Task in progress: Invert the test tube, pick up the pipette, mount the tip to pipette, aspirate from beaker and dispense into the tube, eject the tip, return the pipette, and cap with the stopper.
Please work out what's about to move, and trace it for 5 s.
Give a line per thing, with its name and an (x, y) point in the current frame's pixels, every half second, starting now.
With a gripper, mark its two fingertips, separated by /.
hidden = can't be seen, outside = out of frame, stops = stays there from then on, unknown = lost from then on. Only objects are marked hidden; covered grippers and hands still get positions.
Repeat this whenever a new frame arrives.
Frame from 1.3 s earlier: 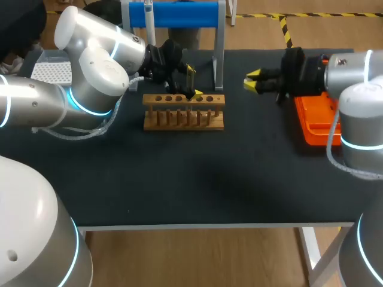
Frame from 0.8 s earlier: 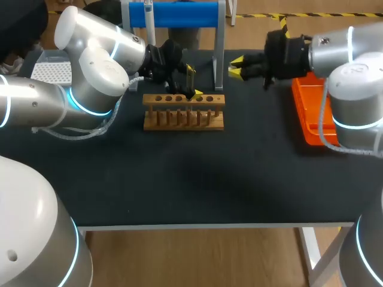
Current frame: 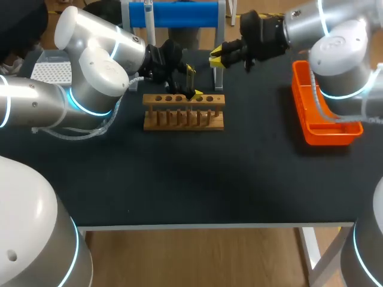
small white stopper: (212, 60) (204, 58) (196, 59) (193, 60) (190, 61) (190, 61) (189, 61) (189, 63) stops
robot's right gripper: (209, 63)/(209, 58) (201, 61)/(202, 57) (193, 62)/(193, 57) (188, 62)/(189, 58) (187, 64)/(188, 60) (187, 63)/(187, 59) (186, 63)/(187, 59) (186, 65)/(186, 61) (186, 68)/(186, 64) (188, 72)/(188, 66) (194, 73)/(196, 52)

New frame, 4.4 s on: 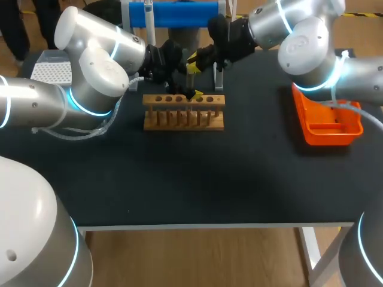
robot's right gripper: (187, 70)/(187, 66) (192, 73)/(194, 54) (199, 72)/(200, 51) (201, 62)/(201, 54) (196, 58)/(196, 58) (190, 59)/(190, 59) (186, 61)/(186, 61) (185, 63)/(185, 63) (187, 57)/(187, 57) (205, 59)/(204, 46) (228, 82)/(228, 62)

